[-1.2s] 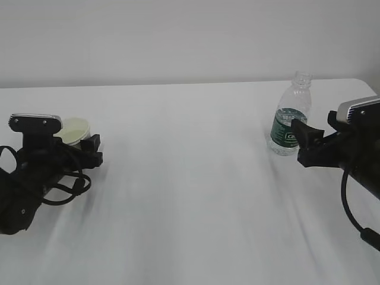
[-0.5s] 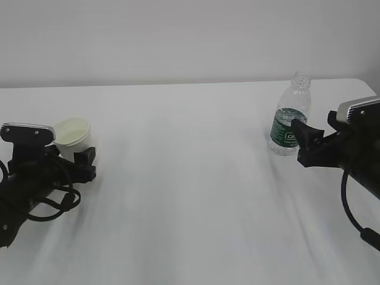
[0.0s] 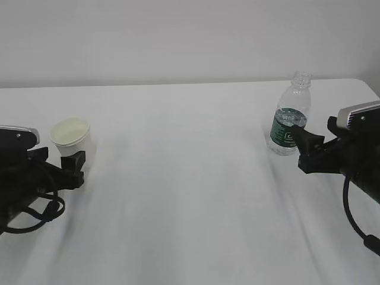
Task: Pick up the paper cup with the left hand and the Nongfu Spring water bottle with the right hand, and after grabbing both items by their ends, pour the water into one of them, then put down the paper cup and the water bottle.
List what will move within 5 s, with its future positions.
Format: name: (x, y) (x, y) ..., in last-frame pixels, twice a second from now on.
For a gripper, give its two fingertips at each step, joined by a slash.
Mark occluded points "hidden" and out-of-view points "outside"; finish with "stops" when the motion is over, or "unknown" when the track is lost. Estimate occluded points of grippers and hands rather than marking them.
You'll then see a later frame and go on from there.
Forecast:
robot's left gripper: (52, 153)/(83, 156) (39, 164)/(71, 168) (40, 141)/(72, 145) (27, 105)/(61, 109) outside/(21, 77) outside outside outside stops
robot's right gripper: (296, 131)/(328, 123) (307, 102)/(343, 94) (321, 87)/(360, 77) (346, 79)/outside outside outside outside stops

